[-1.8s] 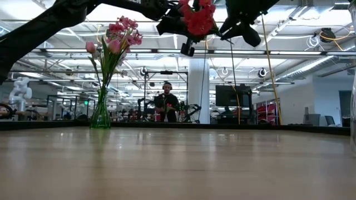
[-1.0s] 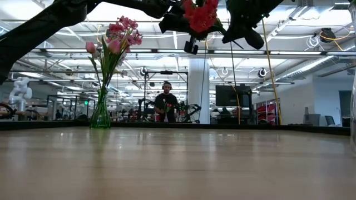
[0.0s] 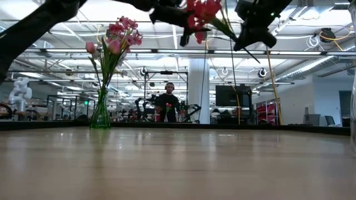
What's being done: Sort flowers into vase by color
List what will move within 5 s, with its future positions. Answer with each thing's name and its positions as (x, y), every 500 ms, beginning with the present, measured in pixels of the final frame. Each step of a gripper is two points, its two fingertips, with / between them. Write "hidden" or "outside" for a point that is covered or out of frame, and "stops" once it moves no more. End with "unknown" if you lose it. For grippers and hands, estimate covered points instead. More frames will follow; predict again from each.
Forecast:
pink blossom flower stem: (214, 20) (250, 8) (262, 6) (267, 6) (269, 5) (269, 4) (269, 4) (269, 4) (269, 4) (278, 3) hidden
robot's left gripper: (211, 28)/(212, 21) (194, 9)/(197, 3) outside (205, 14)/(206, 10) (146, 11)/(147, 5) (142, 1)/outside (119, 27)/(116, 22) (107, 35)/(105, 30) (97, 43)/(94, 38) (90, 50)/(87, 46) (90, 50)/(87, 45)
robot's right gripper: (233, 50)/(233, 50) (259, 36)/(259, 36) (266, 22)/(266, 22) (268, 23)/(268, 23) (272, 15)/(272, 16) (272, 15)/(272, 15) (272, 15)/(272, 15) (272, 15)/(272, 15) (272, 15)/(272, 15) (276, 11)/(276, 11) outside

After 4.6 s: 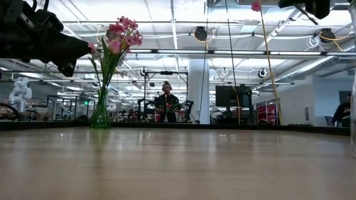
robot's right gripper: (278, 8)/(278, 8) outside outside outside outside outside outside outside outside outside outside

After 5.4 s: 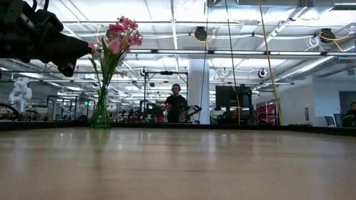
robot's right gripper: outside outside outside outside outside outside outside outside outside (330, 32)/(330, 32) outside

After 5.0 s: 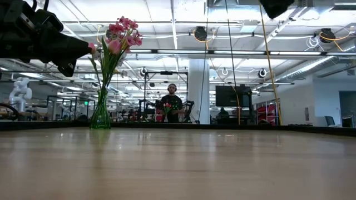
robot's right gripper: outside (262, 43)/(262, 43) (278, 41)/(278, 41) (281, 36)/(281, 36) (278, 44)/(278, 44) stops

